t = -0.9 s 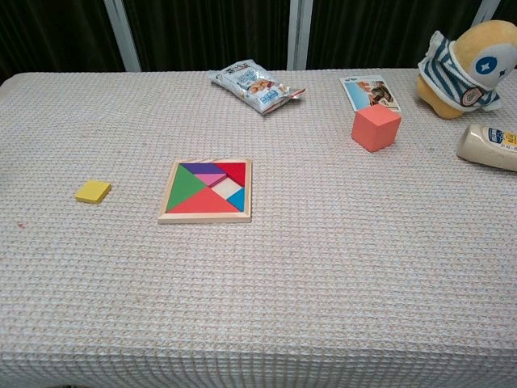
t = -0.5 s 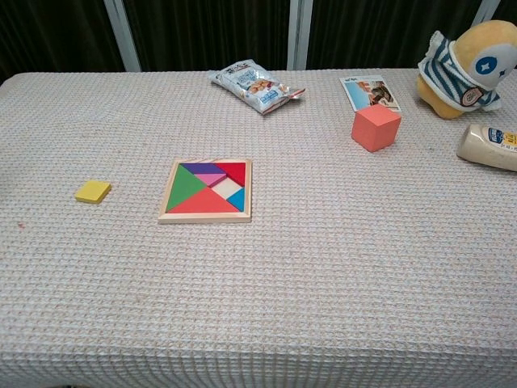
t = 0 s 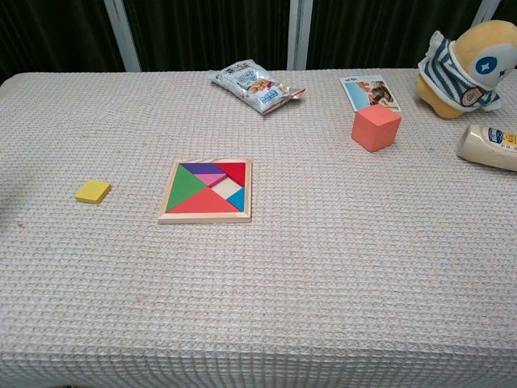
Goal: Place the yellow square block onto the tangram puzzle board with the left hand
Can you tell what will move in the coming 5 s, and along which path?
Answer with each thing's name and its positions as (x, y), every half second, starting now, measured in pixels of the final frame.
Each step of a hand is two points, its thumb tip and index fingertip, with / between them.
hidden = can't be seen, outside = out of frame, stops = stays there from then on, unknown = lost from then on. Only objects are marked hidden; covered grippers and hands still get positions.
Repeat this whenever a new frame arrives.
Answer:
yellow square block: (93, 192) (93, 192) (93, 192) (93, 192) (93, 192) (95, 192) (114, 185) (186, 177) (222, 178) (231, 183) (223, 181)
left robot hand: outside (32, 217)/(67, 145) (64, 212)/(91, 159) (84, 206)/(106, 169) (83, 204)/(101, 177) (86, 203)/(99, 180) (105, 195)/(117, 173) (175, 188)/(191, 164) (210, 186)/(228, 165) (219, 191)/(238, 172) (211, 188)/(230, 169)

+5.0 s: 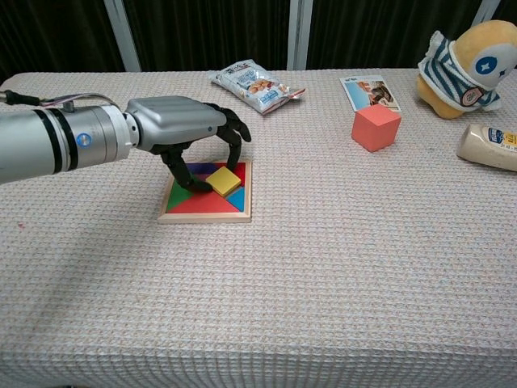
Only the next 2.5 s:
left robot hand: (211, 188)/(230, 169) (213, 188)/(233, 170) (214, 188)/(233, 169) (212, 188)/(233, 170) (213, 192)/(233, 174) (213, 192)/(265, 151)

